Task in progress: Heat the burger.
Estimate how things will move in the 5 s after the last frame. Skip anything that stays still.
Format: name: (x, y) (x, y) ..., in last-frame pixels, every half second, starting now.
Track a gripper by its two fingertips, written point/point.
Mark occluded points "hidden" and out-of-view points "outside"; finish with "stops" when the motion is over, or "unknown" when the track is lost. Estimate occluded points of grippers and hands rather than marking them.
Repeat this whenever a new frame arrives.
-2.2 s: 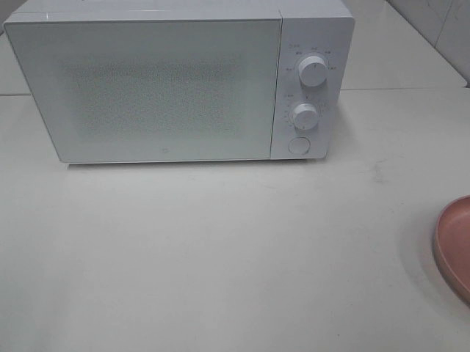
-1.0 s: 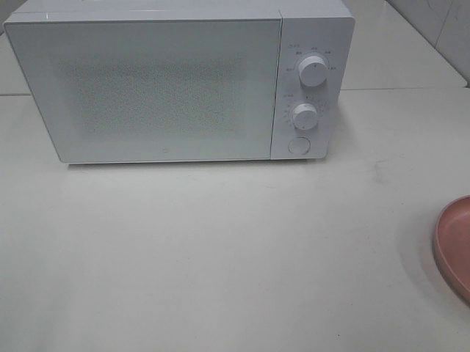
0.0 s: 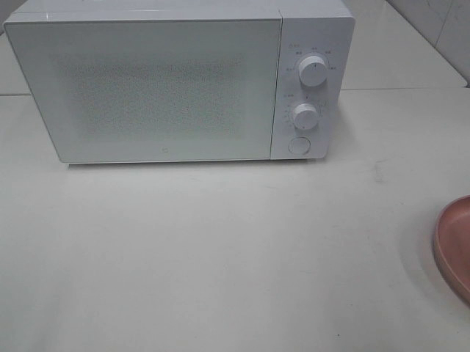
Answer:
black robot gripper: outside outside (450, 105)/(469, 109) (417, 105)/(469, 110) (369, 125)/(469, 128) (335, 148)/(460, 150) (325, 163)/(434, 172) (328, 159)/(408, 187) (332, 155)/(382, 202) (338, 177)/(361, 201) (334, 177)/(343, 187)

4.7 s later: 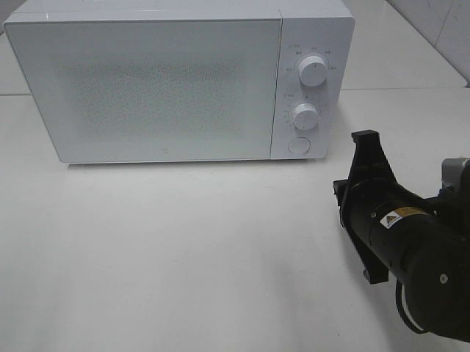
white microwave door: (154, 91) (154, 91) (154, 91) (154, 91) (154, 91) (154, 91) (154, 91) (153, 94) (127, 126) (83, 161) (61, 176)
black robot gripper: (342, 185)/(355, 200) (330, 172)/(334, 178) (316, 159)/(319, 165) (305, 150)/(308, 155) (301, 147)/(303, 152) stops

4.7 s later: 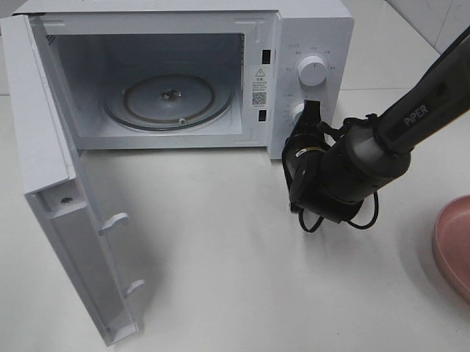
white microwave door: (65, 175) (59, 177) (54, 179) stops
black robot gripper: (297, 144)/(299, 148) (300, 145)/(303, 150) (304, 147)/(307, 152) (312, 158)/(323, 163) (325, 186)/(353, 185) (339, 215)/(384, 207) (366, 240)/(431, 225) (420, 248)/(469, 231) (416, 252)/(469, 235) (415, 263)/(469, 244) (415, 264)/(469, 248)

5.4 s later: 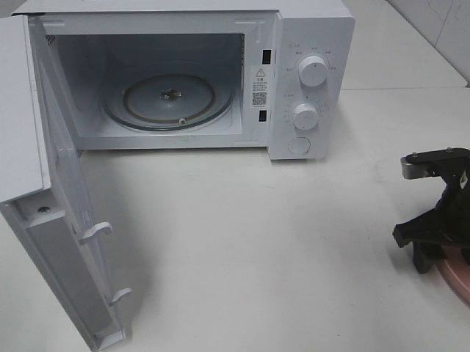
pink plate: (463, 249) (466, 249) (469, 248) hidden hidden hidden (466, 213) (456, 209) (434, 213) (407, 222) (380, 230)
burger: hidden hidden hidden hidden hidden hidden hidden hidden (453, 181) (423, 183) (392, 185)
black robot gripper: (422, 271)/(469, 258) (440, 270)/(458, 262) (451, 275)/(461, 267) (463, 266)/(468, 259) (469, 257)/(469, 250) (469, 256)/(469, 248) (466, 253)/(468, 243) (455, 250)/(458, 238) (441, 247)/(443, 233) (426, 241)/(429, 226) (411, 235)/(414, 219)

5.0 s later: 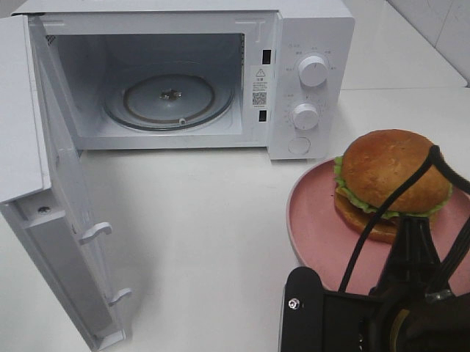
pink plate: (380, 230) (337, 228) (299, 226) (277, 210) (272, 199) (272, 201) (264, 197) (247, 190) (231, 178) (214, 167) (199, 156)
burger: (392, 185) (336, 179) (291, 171) (266, 157) (258, 153) (256, 160) (249, 157) (236, 149) (221, 139) (207, 129) (193, 118)
black robot gripper: (411, 235)/(414, 219) (369, 229)/(369, 213) (337, 222)/(335, 206) (318, 203)/(316, 187) (310, 187)/(308, 171) (309, 182)/(309, 166) (305, 170)/(306, 154) (293, 159)/(293, 144) (276, 148)/(276, 133) (260, 137)/(260, 122) (242, 124)/(242, 110)

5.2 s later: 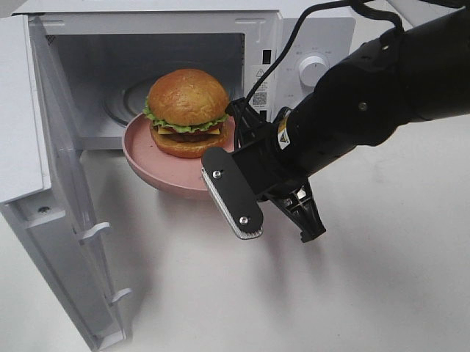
pink plate: (193, 153) (184, 139) (175, 126) (166, 112) (160, 102) (161, 97) (164, 95) (165, 99) stops
burger: (188, 113) (180, 101) (171, 90) (164, 77) (160, 67) (161, 64) (163, 63) (162, 67) stops
black robot gripper: (234, 119)/(234, 105) (220, 107)/(220, 93) (207, 94)/(207, 81) (194, 82)/(194, 69) (184, 75)/(184, 62) (180, 72)/(180, 60) (180, 72)/(180, 60) (178, 78)/(178, 59) (181, 98)/(182, 53) (190, 111)/(192, 50) (197, 116)/(201, 47)

